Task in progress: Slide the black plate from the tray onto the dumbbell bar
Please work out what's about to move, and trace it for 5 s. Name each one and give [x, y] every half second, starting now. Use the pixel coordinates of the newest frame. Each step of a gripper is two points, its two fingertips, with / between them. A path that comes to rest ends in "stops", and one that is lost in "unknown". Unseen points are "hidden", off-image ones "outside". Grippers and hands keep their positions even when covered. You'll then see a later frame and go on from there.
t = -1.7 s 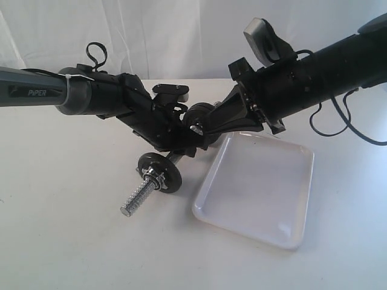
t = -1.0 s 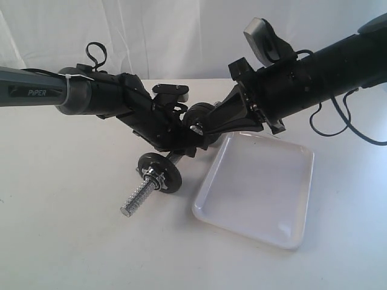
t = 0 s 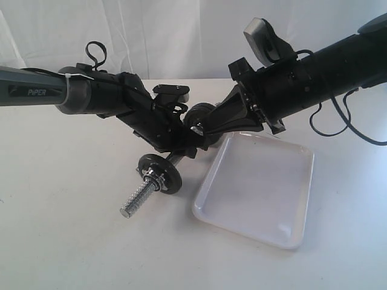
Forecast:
chrome dumbbell with black plates: [174, 157] [176, 159] [175, 159] [169, 154] [163, 150] stops
black weight plate: [204, 123] [206, 123] [206, 123] [200, 121] [192, 118] [189, 116] stops
robot's left gripper: [186, 153]/[201, 155] [186, 153]/[202, 155] [184, 141]/[208, 143] [166, 127]/[189, 132] [150, 139]/[171, 143] [153, 143]/[174, 146] [153, 143]/[174, 147] [152, 139]/[174, 142] [146, 100]/[160, 102] [44, 79]/[47, 80] outside
robot's right gripper: [201, 130]/[201, 130] [201, 130]/[201, 130] [201, 130]/[201, 130] [201, 127]/[201, 127] [201, 122]/[201, 122] [201, 122]/[201, 122] [201, 122]/[201, 122] [201, 122]/[201, 122] [201, 122]/[201, 122] [220, 118]/[220, 118] [370, 58]/[370, 58]

